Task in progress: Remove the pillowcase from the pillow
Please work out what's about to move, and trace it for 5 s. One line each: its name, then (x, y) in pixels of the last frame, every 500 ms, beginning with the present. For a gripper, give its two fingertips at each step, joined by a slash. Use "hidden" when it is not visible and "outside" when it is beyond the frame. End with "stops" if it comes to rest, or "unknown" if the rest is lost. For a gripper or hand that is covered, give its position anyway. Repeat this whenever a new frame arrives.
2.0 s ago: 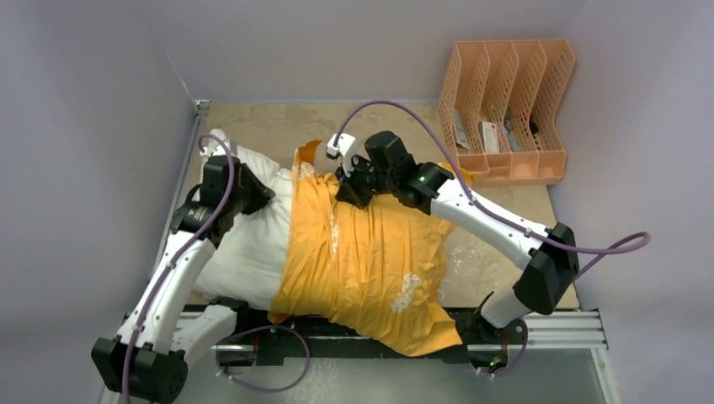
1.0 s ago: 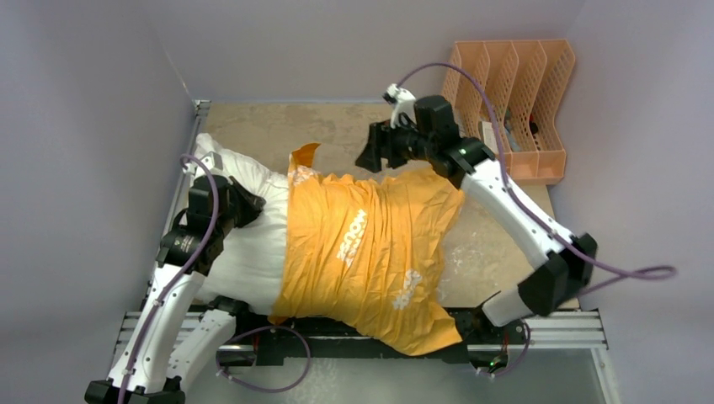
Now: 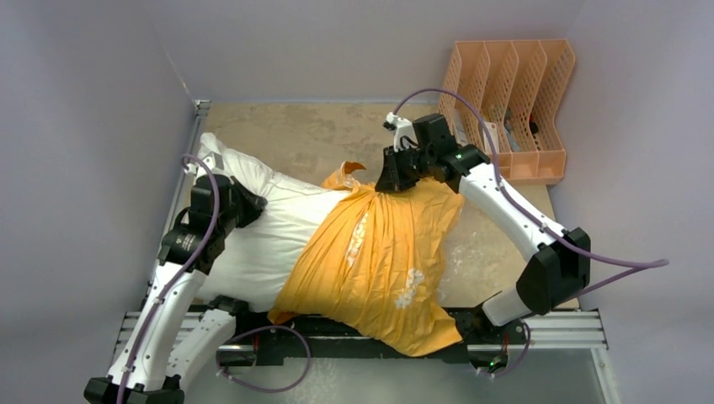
white pillow: (312, 241) (310, 232) (306, 207) (300, 205) (295, 203) (290, 199) (288, 195) (287, 194) (289, 192) (299, 188) (307, 191)
orange pillowcase: (374, 260) (367, 245) (345, 217) (344, 215) (346, 213) (348, 211) (342, 215) (339, 217) (346, 211) (360, 206) (366, 215)
robot's left gripper: (262, 201)/(262, 200) (263, 174)/(264, 173) (242, 133)/(260, 119) (209, 171)/(236, 154) (245, 237)/(267, 222) (265, 231)/(266, 230) (234, 207)/(234, 207) (239, 203)/(240, 203) (242, 207)/(243, 206) (255, 205)/(255, 204) (257, 201)/(258, 201)
robot's right gripper: (377, 188)/(379, 187) (387, 168)/(410, 160) (334, 238)/(348, 212) (303, 269)/(300, 236) (294, 239)/(294, 238) (311, 233)/(311, 233) (365, 233)/(367, 228) (285, 265)/(289, 232) (285, 248)/(284, 235) (324, 242)/(324, 242) (347, 252)/(347, 252)

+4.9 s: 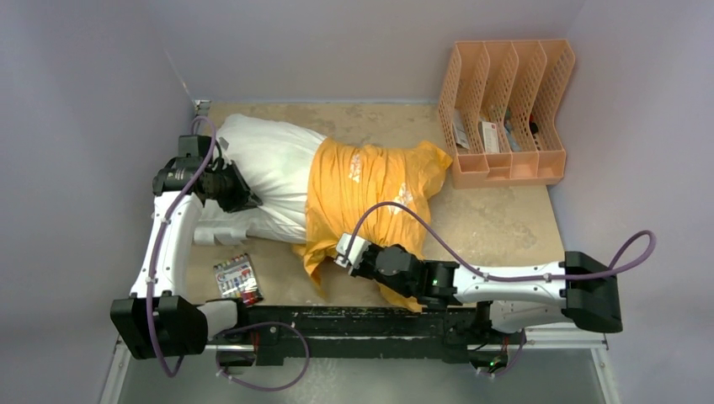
white pillow: (310, 190) (299, 195) (297, 195) (297, 195) (296, 195) (295, 195) (296, 198) (296, 200) (296, 203) stops
orange pillowcase: (370, 211) (356, 227) (350, 229) (350, 229) (350, 224) (350, 226) (352, 228) (353, 230) (355, 234) stops
robot's left gripper: (257, 201)/(258, 200) (248, 208)/(248, 208) (248, 208)/(249, 207) (246, 210)/(247, 210) (240, 212)/(241, 211) (242, 215)/(243, 215) stops
robot's right gripper: (348, 249)/(348, 249) (329, 238)/(339, 222) (373, 207)/(402, 203) (397, 217)/(397, 217) (414, 211)/(430, 215) (390, 170)/(410, 176) (429, 185)/(429, 185) (426, 180)/(442, 189) (378, 179)/(386, 179) (430, 185)/(430, 185) (383, 166)/(405, 167)

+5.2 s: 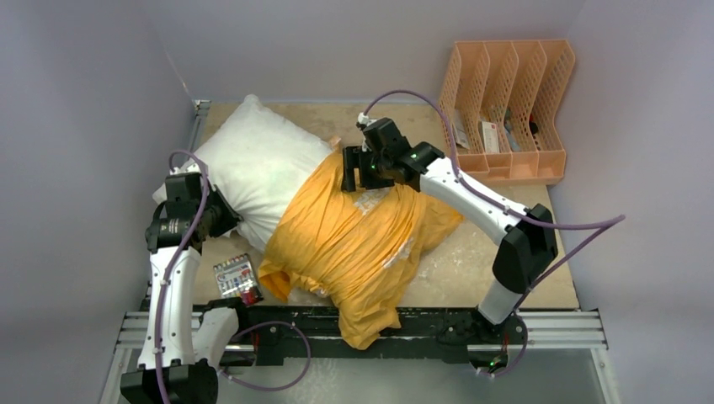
white pillow: (296, 206) (296, 206) (297, 208) (298, 209) (298, 208) (307, 198) (309, 190) (299, 191) (296, 191) (295, 195) (296, 198)
orange pillowcase: (354, 240) (353, 241) (356, 246) (358, 248) (359, 244) (371, 229) (373, 220) (355, 220) (350, 220) (346, 230) (346, 237)
robot's left gripper: (241, 218)/(242, 218) (242, 218)/(243, 217) (240, 219)/(241, 218) (244, 216)/(245, 216) (247, 211)/(247, 211) (247, 211)/(248, 210) (244, 181)/(245, 180) (236, 198)/(246, 193) (231, 186)/(253, 174) (287, 145)/(315, 141) (299, 169)/(299, 169)
robot's right gripper: (344, 187)/(367, 184) (329, 176)/(348, 173) (379, 193)/(379, 193) (349, 180)/(358, 176) (300, 290)/(295, 259) (288, 251)/(288, 247) (341, 255)/(341, 255) (327, 241)/(347, 215) (357, 176)/(382, 176) (366, 199)/(366, 199) (363, 180)/(387, 183)

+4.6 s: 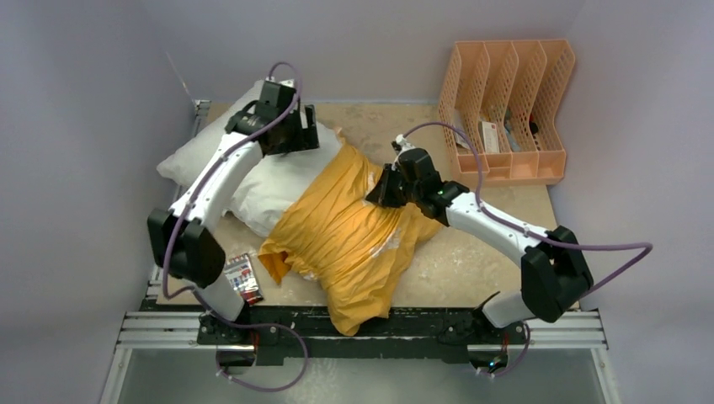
white pillow: (295, 196) (296, 199) (298, 201) (300, 204) (301, 205) (299, 207) (298, 209) (292, 209) (284, 210) (278, 212) (277, 215)
orange pillowcase: (346, 232) (346, 238) (347, 243) (350, 246) (350, 248) (347, 250) (345, 252) (345, 246) stops
robot's left gripper: (290, 149)/(318, 145) (297, 170)/(298, 170) (289, 171)/(290, 170) (288, 173)/(289, 173) (291, 174)/(292, 174) (320, 133)/(345, 135) (324, 175)/(325, 175) (304, 158)/(305, 158) (288, 155)/(289, 155) (289, 157)/(290, 156) (284, 160)/(285, 160)
robot's right gripper: (367, 201)/(367, 201) (358, 174)/(382, 178) (366, 188)/(366, 188) (390, 193)/(390, 193) (394, 192)/(418, 198) (381, 205)/(387, 206) (392, 206)/(392, 206) (421, 203)/(421, 203) (401, 165)/(427, 167) (348, 192)/(356, 191) (417, 186)/(417, 186)

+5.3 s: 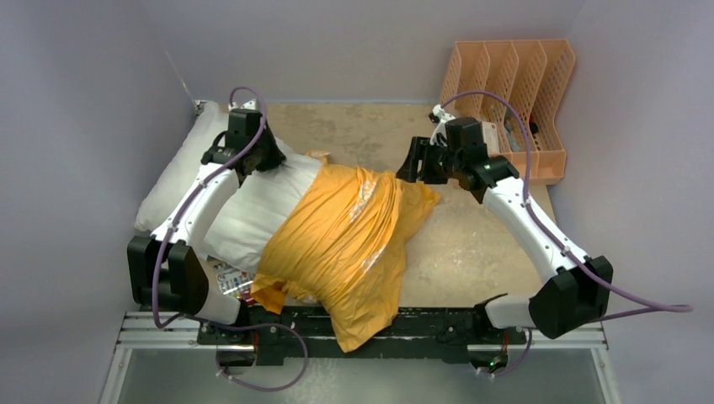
white pillow: (277, 217) (277, 217) (298, 212) (298, 210) (294, 207) (286, 201) (285, 191) (284, 184) stops
orange pillowcase: (341, 244) (341, 245) (374, 236) (372, 229) (374, 227) (378, 219) (383, 207) (376, 197) (375, 195) (379, 186) (380, 189)
robot's left gripper: (283, 157)/(283, 157) (283, 157)/(284, 157) (296, 152)/(296, 152) (268, 132)/(289, 124) (247, 184)/(273, 175) (277, 231)/(293, 223) (278, 198)/(278, 198) (278, 191)/(278, 190) stops
robot's right gripper: (398, 175)/(415, 175) (356, 196)/(371, 198) (410, 180)/(411, 180) (366, 209)/(388, 202) (321, 247)/(339, 224) (327, 222)/(327, 222) (368, 224)/(368, 224) (321, 255)/(326, 238) (293, 244)/(300, 226) (342, 232)/(342, 232) (353, 231)/(365, 220)

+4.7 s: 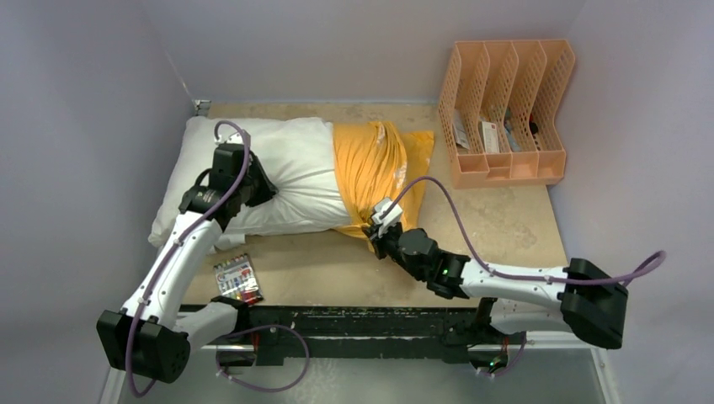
white pillow: (284, 177) (284, 181) (283, 183) (283, 183) (282, 182) (281, 182) (280, 177) (269, 175) (270, 177) (270, 181) (270, 185)
orange pillowcase: (382, 180) (379, 194) (380, 202) (378, 202) (376, 203) (374, 203) (369, 189) (355, 194) (357, 198) (357, 204) (356, 212)
robot's left gripper: (274, 189)/(274, 189) (275, 198)/(276, 198) (280, 207)/(300, 199) (285, 231)/(307, 218) (306, 219)/(308, 218) (305, 214)/(306, 214) (296, 201)/(297, 201) (264, 207)/(265, 206) (270, 217)/(271, 217) (271, 222)/(272, 222) (265, 224)/(266, 223)
robot's right gripper: (363, 228)/(363, 228) (355, 215)/(381, 199) (370, 227)/(373, 227) (366, 225)/(366, 225) (367, 224)/(368, 224) (365, 244)/(384, 245) (396, 223)/(396, 223) (430, 226)/(436, 229) (403, 180)/(432, 187) (378, 190)/(379, 191) (431, 194)/(431, 194)

